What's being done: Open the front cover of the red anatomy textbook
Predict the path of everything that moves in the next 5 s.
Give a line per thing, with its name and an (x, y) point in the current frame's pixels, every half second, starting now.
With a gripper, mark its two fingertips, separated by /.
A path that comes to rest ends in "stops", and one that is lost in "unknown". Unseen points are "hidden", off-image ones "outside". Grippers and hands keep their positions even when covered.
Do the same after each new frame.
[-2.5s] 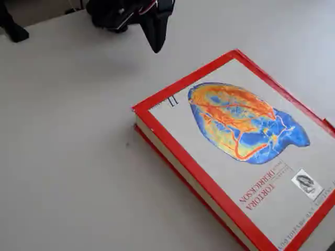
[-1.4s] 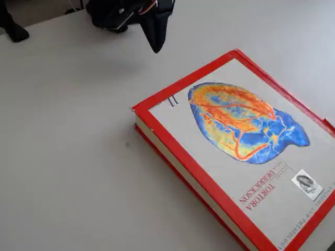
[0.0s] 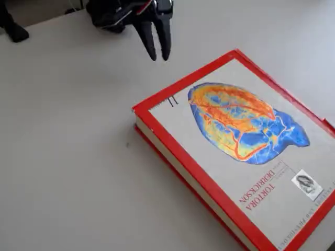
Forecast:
red anatomy textbook: (245, 149) (245, 149) (245, 149) (245, 148) (245, 147) (243, 142) (243, 137) (248, 132) (253, 127) (256, 126) (254, 130)
black robot gripper: (154, 60)/(165, 60) (156, 75)/(170, 77) (158, 90)/(174, 94) (160, 102)/(177, 106) (163, 95)/(182, 98) (179, 68)/(205, 72) (188, 52)/(218, 56) outside outside outside outside

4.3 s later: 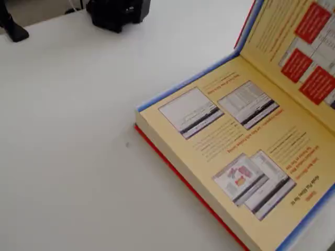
red anatomy textbook: (256, 124) (255, 129) (254, 131) stops
black robot gripper: outside outside outside outside outside outside (158, 50)/(160, 50) (163, 48)/(165, 48) stops

